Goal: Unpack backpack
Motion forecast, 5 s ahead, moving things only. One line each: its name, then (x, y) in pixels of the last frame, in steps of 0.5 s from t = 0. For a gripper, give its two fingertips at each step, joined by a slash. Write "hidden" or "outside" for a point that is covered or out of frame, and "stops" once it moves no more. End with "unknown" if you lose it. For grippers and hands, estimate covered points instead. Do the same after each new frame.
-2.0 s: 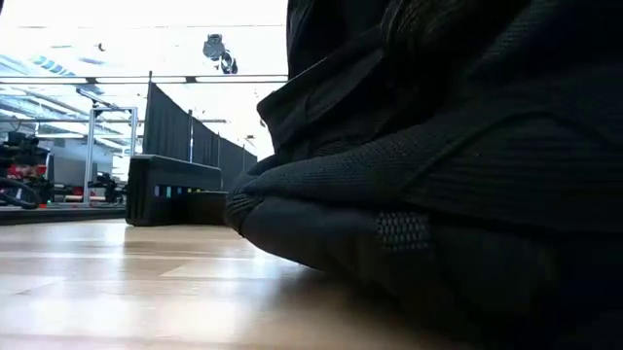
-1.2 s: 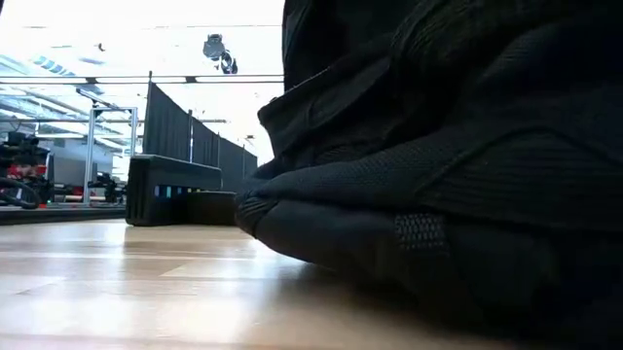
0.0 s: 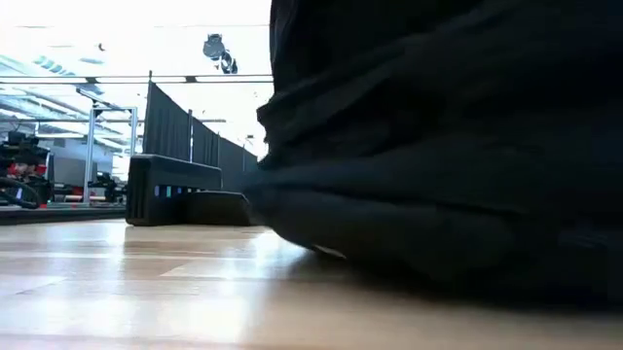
black backpack: (467, 148) (458, 148) (448, 146) (453, 156) (457, 164) (458, 173) (450, 179) (458, 178) (470, 177) (482, 175) (489, 172)
left gripper: outside outside (375, 112)/(399, 97) (350, 156)/(385, 141) (338, 196)/(376, 181) (328, 208)/(367, 193) (303, 182)/(349, 171) (325, 183)/(369, 174) (359, 194)/(399, 184) (394, 204)/(428, 194) (419, 201)/(449, 191)

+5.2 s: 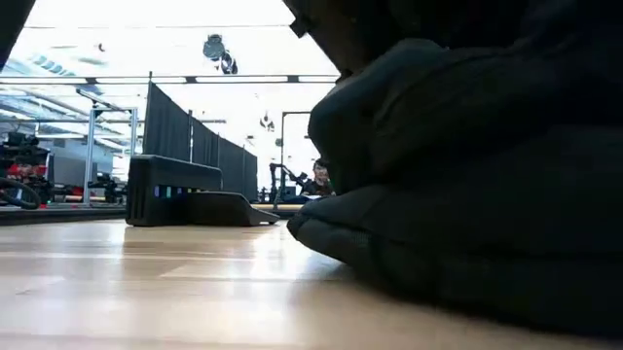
black backpack: (492, 170) (506, 163) (506, 163) (480, 140) (454, 116) (439, 105) (442, 111) (439, 109) (442, 135) (448, 144) (471, 158)
mesh pouch with pink trim: hidden hidden hidden hidden hidden hidden hidden hidden (151, 19) (226, 22) (235, 60)
left gripper: (428, 199)/(458, 190) (453, 190)/(477, 180) (462, 185)/(477, 180) (404, 131)/(419, 126) (346, 76)/(361, 71) (311, 44)/(326, 39) outside outside outside outside outside

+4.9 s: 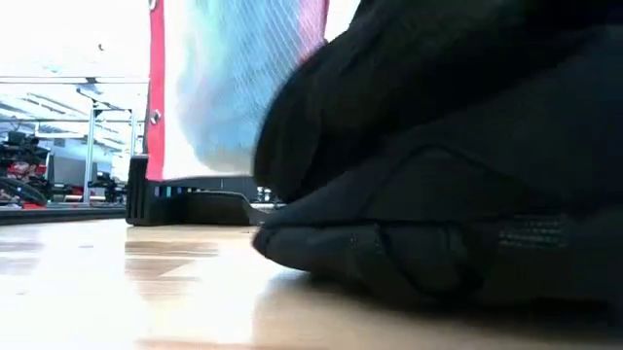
black backpack: (467, 156) (487, 170) (500, 170) (513, 170) (515, 169) (500, 166) (493, 164) (488, 163) (483, 165) (467, 170) (446, 176)
mesh pouch with pink trim: (236, 53) (234, 87) (221, 91) (207, 95) (185, 103) (148, 118) (137, 125) (132, 126) (122, 130) (111, 125) (107, 122)
right gripper: outside outside outside outside outside outside outside outside (574, 151)/(565, 146) (563, 180)/(553, 175) (523, 202)/(504, 197)

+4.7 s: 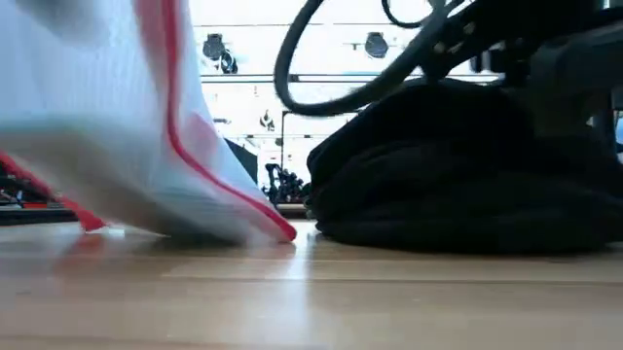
black backpack: (458, 173) (438, 178) stops
mesh pouch with pink trim: (107, 122) (107, 122) (107, 122) (107, 122) (106, 122) (104, 124) (112, 121) (111, 118) (104, 113) (136, 99) (177, 84)
right gripper: (555, 199)/(545, 194) (501, 204)/(477, 199) (516, 152)/(496, 131) outside (165, 66)/(185, 52) (171, 28)/(182, 26) (291, 115)/(301, 112) (194, 172)/(204, 167) (215, 207)/(224, 202) outside outside

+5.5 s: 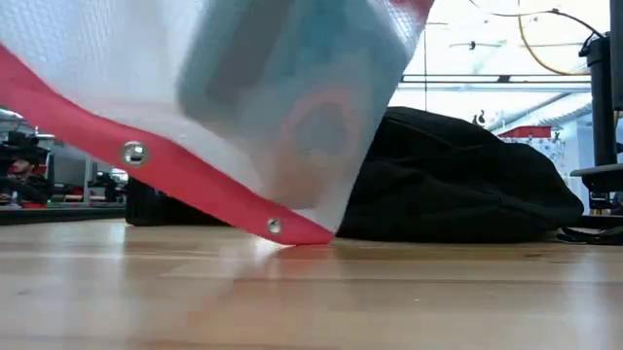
mesh pouch with pink trim: (219, 68) (217, 71) (216, 75) (214, 78) (214, 80) (214, 82) (214, 83) (213, 83) (212, 85) (213, 89) (214, 94)

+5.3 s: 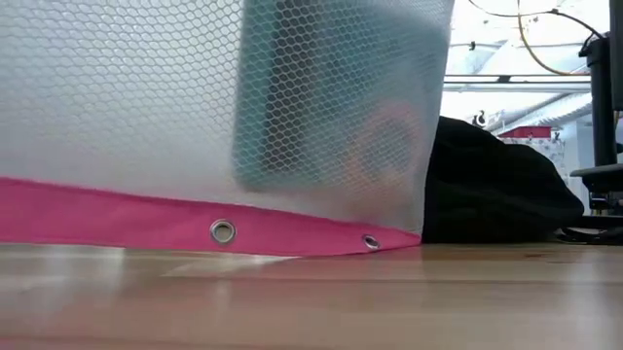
mesh pouch with pink trim: (214, 97) (216, 99) (222, 107) (226, 111) (227, 112) (227, 113) (228, 114) (229, 114) (231, 115) (220, 110) (209, 105)

